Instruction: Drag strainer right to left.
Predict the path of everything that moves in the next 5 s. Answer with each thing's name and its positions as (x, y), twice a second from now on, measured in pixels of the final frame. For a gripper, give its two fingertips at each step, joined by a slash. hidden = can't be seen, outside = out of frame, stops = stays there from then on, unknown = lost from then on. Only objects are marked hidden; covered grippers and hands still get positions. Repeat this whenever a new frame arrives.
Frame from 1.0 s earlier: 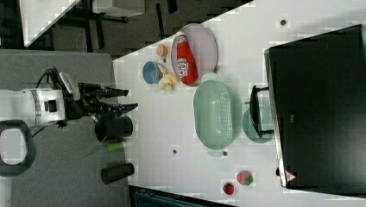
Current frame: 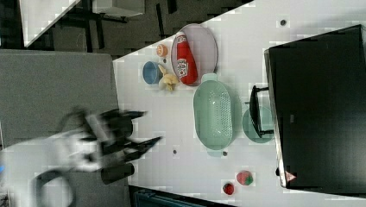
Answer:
green oval strainer: (214, 115) (214, 115) (214, 115) (212, 117) (208, 117) (199, 118) (187, 119) (174, 120) (164, 121) (156, 122) (151, 124)
black two-finger gripper: (146, 113)/(162, 137) (179, 111)/(189, 135) (212, 110)/(217, 133) (211, 112)/(215, 132) (206, 112)/(210, 133) (198, 113)/(201, 134) (185, 113)/(187, 133) (173, 113)/(174, 133) (162, 112)/(163, 133) (154, 112)/(156, 133) (152, 118)/(153, 137)

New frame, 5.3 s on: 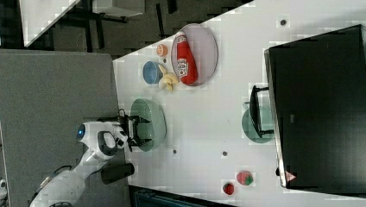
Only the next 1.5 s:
black two-finger gripper: (150, 122)/(152, 140) (151, 117)/(157, 141) (152, 113)/(163, 142) (152, 109)/(169, 143)

